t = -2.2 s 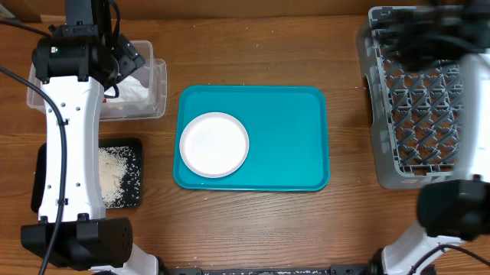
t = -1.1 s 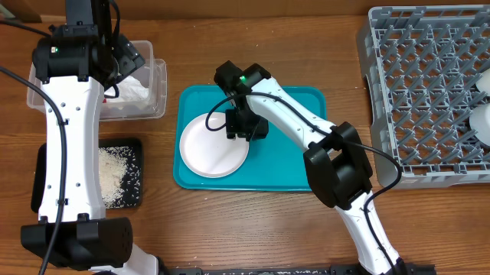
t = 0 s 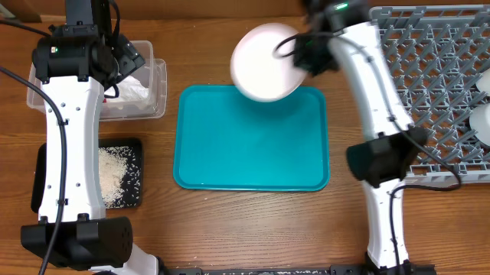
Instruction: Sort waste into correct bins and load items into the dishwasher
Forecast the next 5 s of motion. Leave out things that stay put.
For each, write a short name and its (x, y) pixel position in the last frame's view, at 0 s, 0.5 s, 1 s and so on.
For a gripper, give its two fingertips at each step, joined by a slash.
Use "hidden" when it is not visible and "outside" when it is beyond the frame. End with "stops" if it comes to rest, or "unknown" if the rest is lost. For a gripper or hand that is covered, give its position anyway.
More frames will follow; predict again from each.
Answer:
pale pink round plate: (269, 62) (404, 14) (419, 20) (394, 34) stops
robot's right gripper: (313, 66)/(313, 66) (456, 26)/(456, 26) (457, 34)/(457, 34) (426, 36)/(431, 37) (400, 39)/(430, 51) (367, 57)/(405, 70) (360, 148)/(408, 161) (348, 149)/(394, 161) (353, 141)/(398, 151) (368, 167)/(410, 171) (358, 163)/(400, 155)

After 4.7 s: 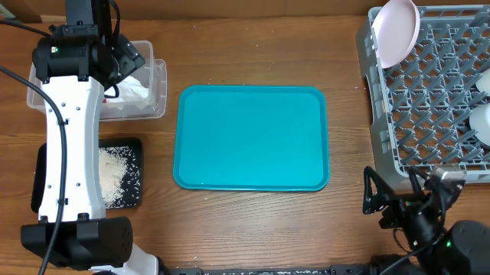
robot's left gripper: (92, 89)/(128, 61) (92, 89)/(128, 61) (92, 89)/(128, 61) (92, 89)/(128, 61) (92, 89)/(128, 61) (92, 89)/(128, 61) (92, 89)/(128, 61) (101, 121)/(140, 97) (118, 121)/(159, 98) (152, 142)/(189, 136) (159, 163)/(195, 165)
robot's right gripper: (365, 168)/(408, 166) (356, 155)/(397, 146) (361, 149)/(403, 144) (361, 153)/(401, 153) stops

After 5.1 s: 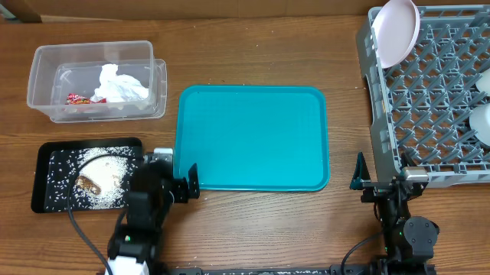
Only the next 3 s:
robot's left gripper: (158, 164)/(195, 166) (155, 168)/(192, 171) (130, 163)/(171, 161) (116, 166)/(158, 159) stops

